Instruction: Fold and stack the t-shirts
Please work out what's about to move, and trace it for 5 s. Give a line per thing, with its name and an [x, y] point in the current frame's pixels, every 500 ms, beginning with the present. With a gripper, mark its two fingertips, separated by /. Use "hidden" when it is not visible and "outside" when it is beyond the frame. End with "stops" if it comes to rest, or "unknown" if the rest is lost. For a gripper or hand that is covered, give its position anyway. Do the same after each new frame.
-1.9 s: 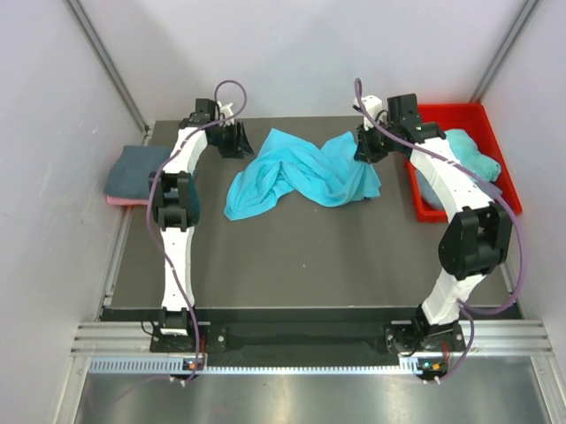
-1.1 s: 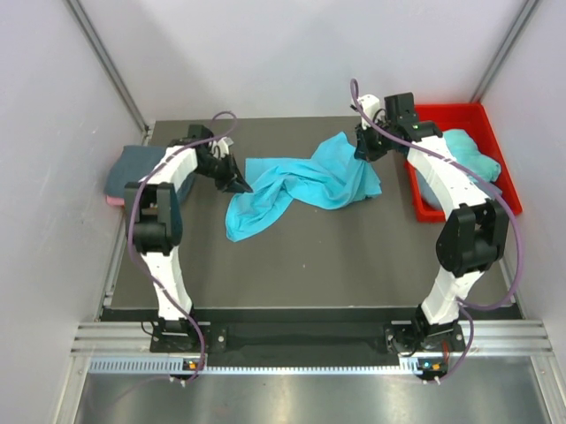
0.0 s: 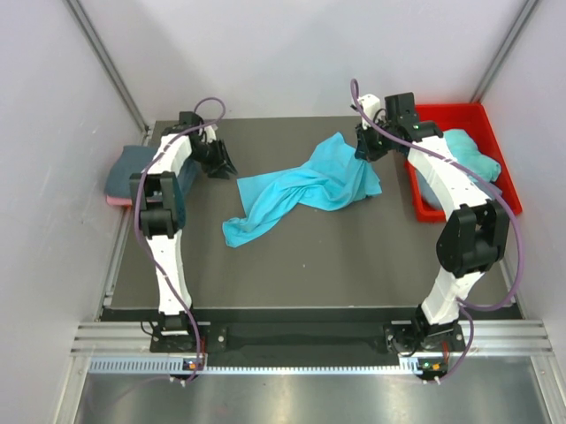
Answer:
robot's left gripper: [230, 177]/[237, 173] [232, 180]/[239, 176] [243, 180]/[243, 179] [236, 173]/[236, 173] [235, 169]/[235, 169] [235, 173]/[235, 173] [235, 171]/[235, 171] [231, 146]/[231, 146] [227, 135]/[227, 135] [229, 145]/[229, 145] [229, 146]/[229, 146]
robot's right gripper: [356, 156]/[356, 156] [357, 151]/[357, 151] [357, 151]/[357, 151] [359, 187]/[359, 187] [355, 182]/[364, 177] [341, 181]/[349, 177] [344, 176]/[344, 176] [361, 130]/[361, 130] [351, 153]/[351, 153] [311, 178]/[318, 173] [332, 168]/[337, 159]

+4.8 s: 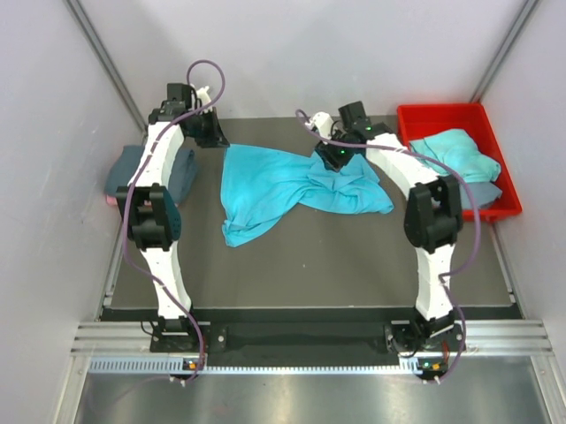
turquoise t-shirt: [298, 185] [300, 185] [300, 185] [300, 185] [300, 185] [301, 185] [300, 184] [298, 179] [300, 163] [311, 118] [349, 159]
robot's left gripper: [229, 145]/[229, 145] [230, 148]/[230, 148] [231, 149]/[231, 149] [231, 150]/[231, 150] [231, 152]/[231, 152] [234, 153]/[234, 153] [234, 153]/[234, 153] [233, 138]/[233, 138] [228, 111]/[228, 111] [198, 58]/[198, 58] [161, 93]/[161, 93]
robot's right gripper: [326, 168]/[332, 159] [334, 178]/[340, 172] [334, 180]/[340, 177] [332, 180]/[337, 177] [331, 181]/[335, 179] [328, 178]/[330, 177] [328, 179]/[328, 179] [345, 127]/[345, 127] [370, 92]/[370, 92] [441, 47]/[441, 47] [520, 83]/[520, 83]

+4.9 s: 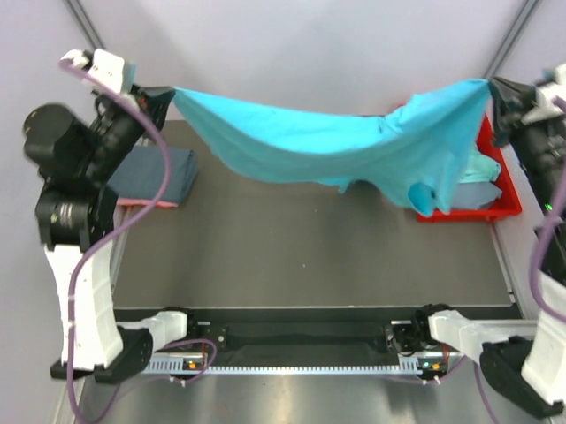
turquoise t-shirt: [352, 145] [339, 214] [320, 269] [308, 233] [307, 205] stops
robot's left gripper: [171, 87]/[171, 87] [134, 104]/[134, 104] [206, 159]/[206, 159] [219, 160]/[219, 160] [213, 134]/[213, 134] [203, 134]/[203, 134] [202, 128]/[202, 128] [206, 131]/[206, 131] [206, 135]/[206, 135] [203, 136]/[203, 136] [202, 147]/[202, 147]
robot's right gripper: [496, 75]/[496, 75] outside [409, 132]/[409, 132] [364, 109]/[364, 109] [367, 100]/[367, 100] [366, 105]/[366, 105] [367, 104]/[367, 104] [369, 108]/[369, 108] [376, 101]/[376, 101] [377, 114]/[378, 114] [382, 119]/[382, 119]

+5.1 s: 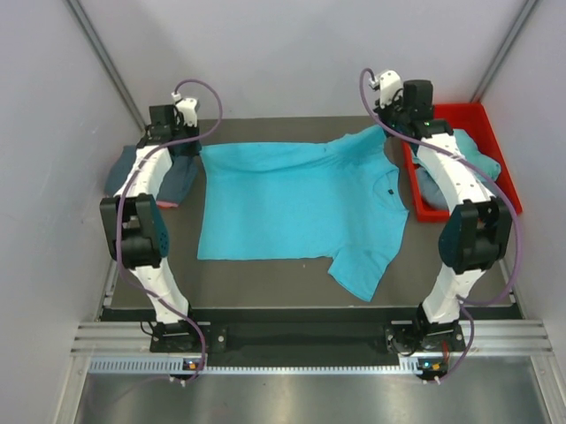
turquoise t-shirt: [306, 202] [306, 207] [307, 216] [308, 220] stops
robot's left gripper: [200, 148]/[200, 148] [197, 152]/[197, 152] [199, 170]/[199, 170] [200, 190]/[200, 190] [188, 188]/[193, 188] [214, 174]/[219, 174] [222, 195]/[226, 194] [222, 195]/[226, 195] [223, 195]/[226, 194] [225, 192]/[228, 191] [222, 188]/[225, 187]
robot's right gripper: [383, 121]/[383, 121] [385, 137]/[385, 137] [385, 164]/[385, 164] [381, 199]/[381, 199] [374, 194]/[384, 189] [355, 186]/[363, 182] [341, 186]/[348, 182] [342, 187]/[344, 186] [342, 188]/[343, 187] [331, 210]/[336, 206] [356, 184]/[363, 182]

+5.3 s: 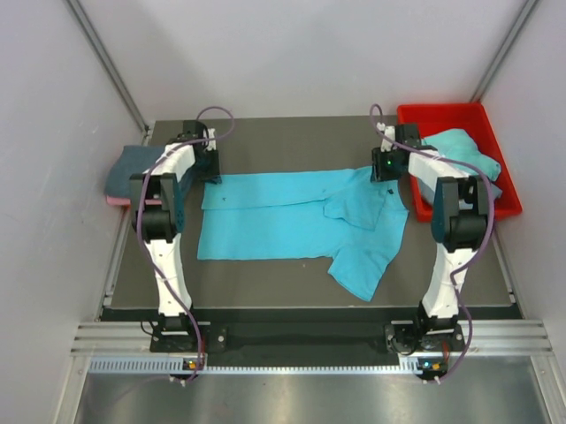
turquoise t-shirt: [309, 222] [309, 222] [309, 221] [309, 221] [309, 221] [309, 220] [309, 215] [310, 203] [309, 199] stops
robot's left gripper: [216, 183]/[220, 182] [213, 175]/[217, 175] [212, 167]/[216, 167] [205, 170]/[213, 170] [202, 179]/[210, 178] [209, 180]/[209, 180] [210, 174]/[210, 174] [212, 167]/[212, 167] [211, 160]/[213, 160] [201, 138]/[216, 137] [205, 190]/[220, 188]
robot's right gripper: [373, 180]/[381, 179] [378, 177]/[387, 176] [378, 168]/[387, 167] [377, 168]/[387, 166] [376, 169]/[386, 168] [379, 169]/[381, 168] [380, 164]/[380, 164] [378, 150]/[379, 150] [376, 150]/[383, 149] [381, 122]/[398, 117] [363, 235]/[371, 223]

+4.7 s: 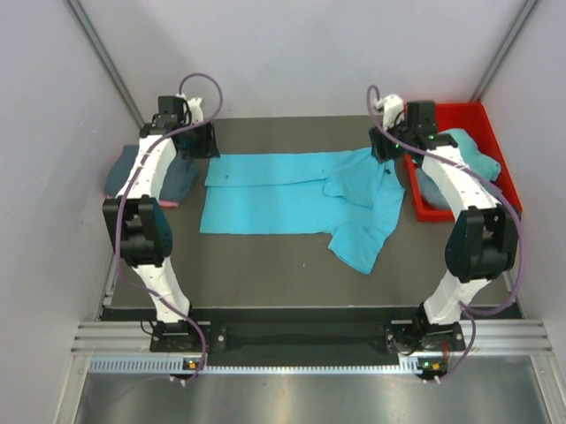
robot's left gripper: [204, 157]/[219, 156] [200, 189]/[215, 188] [190, 185]/[207, 185] [189, 189]/[206, 189] [188, 187]/[204, 186] [187, 186]/[204, 184] [180, 204]/[197, 200] [191, 221]/[203, 217] [195, 232]/[205, 226] [198, 230]/[204, 226] [203, 231]/[203, 231]
robot's right gripper: [373, 155]/[387, 146] [361, 249]/[366, 234] [372, 274]/[374, 259] [369, 275]/[370, 260] [369, 279]/[369, 264] [367, 273]/[367, 264] [371, 263]/[371, 263] [371, 252]/[371, 252] [371, 246]/[371, 246] [371, 245]/[371, 245] [373, 242]/[373, 242]

